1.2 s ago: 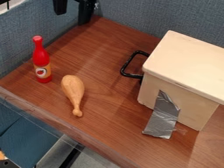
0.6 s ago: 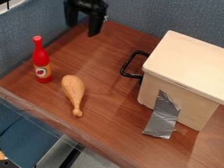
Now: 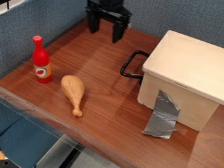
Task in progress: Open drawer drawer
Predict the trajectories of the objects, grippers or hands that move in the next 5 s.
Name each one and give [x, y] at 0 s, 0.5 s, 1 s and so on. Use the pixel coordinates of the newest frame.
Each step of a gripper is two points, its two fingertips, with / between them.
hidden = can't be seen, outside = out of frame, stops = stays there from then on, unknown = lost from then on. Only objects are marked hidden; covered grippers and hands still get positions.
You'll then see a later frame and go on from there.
wooden drawer with red front and black handle: [170, 79] [170, 79] [170, 79] [170, 79] [170, 79] [163, 76] [151, 71] [141, 67] [136, 65] [131, 63] [126, 61]
black robot gripper: [93, 33]/[115, 42] [108, 41]/[130, 50] [111, 51]/[130, 59] [114, 60]/[130, 68] [120, 66]/[129, 69] [116, 65]/[122, 66] [105, 60]/[110, 62] [96, 56]/[101, 58] [91, 53]/[96, 55] [86, 51]/[92, 53] [82, 47]/[88, 49]

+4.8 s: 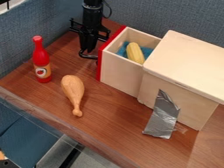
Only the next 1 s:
wooden drawer with red front and black handle: [128, 61] [124, 59] [124, 59]
black robot gripper: [83, 50]/[89, 52] [81, 44]/[87, 45] [73, 39]/[91, 45]

